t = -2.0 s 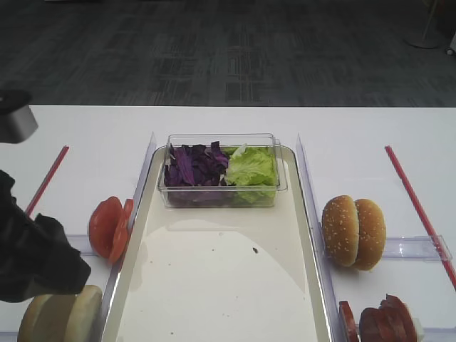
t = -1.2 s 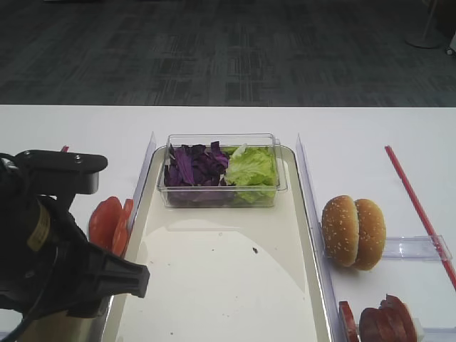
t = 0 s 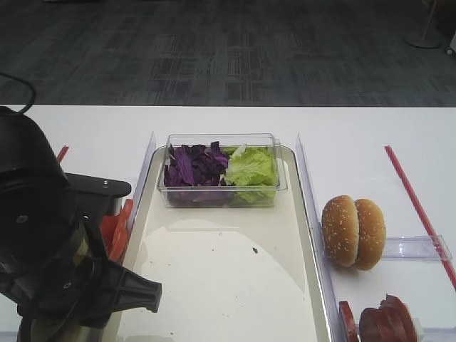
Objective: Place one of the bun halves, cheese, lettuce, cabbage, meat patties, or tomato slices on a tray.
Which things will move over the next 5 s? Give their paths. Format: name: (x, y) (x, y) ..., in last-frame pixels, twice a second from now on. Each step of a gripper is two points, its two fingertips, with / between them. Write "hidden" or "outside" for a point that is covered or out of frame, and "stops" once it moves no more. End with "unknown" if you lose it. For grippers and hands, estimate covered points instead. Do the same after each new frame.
pale bun half: (83, 319) (83, 319) (83, 319) (83, 319) (82, 311) (107, 295) (151, 266) (180, 261) (202, 265) (213, 265) (210, 255)
robot's left gripper: (75, 318)/(101, 322) (72, 323)/(89, 326) (74, 324)/(84, 326) (73, 325)/(82, 326) (74, 304)/(82, 306) (102, 289)/(110, 290) (150, 254)/(157, 253) (181, 241)/(187, 238) (195, 249)/(199, 245) (206, 257)/(211, 253) (203, 245)/(208, 242)

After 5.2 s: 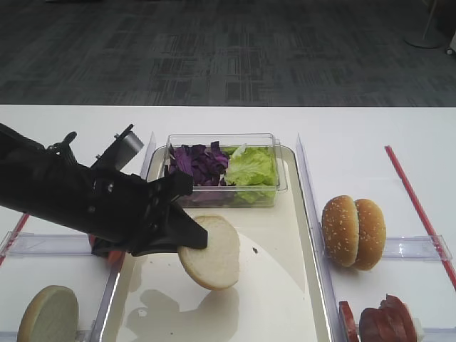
pale bun half: (209, 252) (218, 258) (218, 268) (218, 278) (214, 285) (211, 287) (204, 283) (202, 283) (205, 284) stops
robot's left gripper: (202, 244)/(207, 241) (213, 254)/(217, 251) (214, 255)/(218, 252) (212, 274)/(219, 270) (206, 282)/(225, 270) (202, 289)/(222, 278) (193, 283)/(215, 273) (189, 281)/(211, 271) (190, 286)/(217, 273) (195, 291)/(225, 282) (183, 270)/(215, 266)

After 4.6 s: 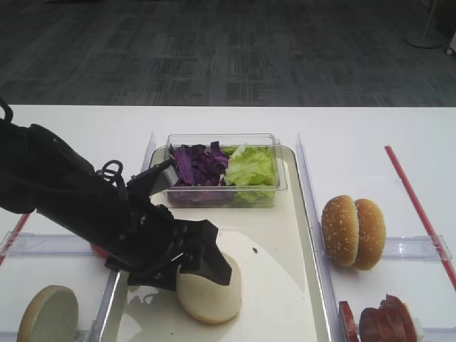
robot's left gripper: (196, 287)/(227, 280) (179, 268)/(212, 264) (162, 252)/(196, 252) (115, 246)/(146, 245) (72, 250)/(104, 254) (3, 225)/(37, 230) outside/(11, 215) outside outside outside outside

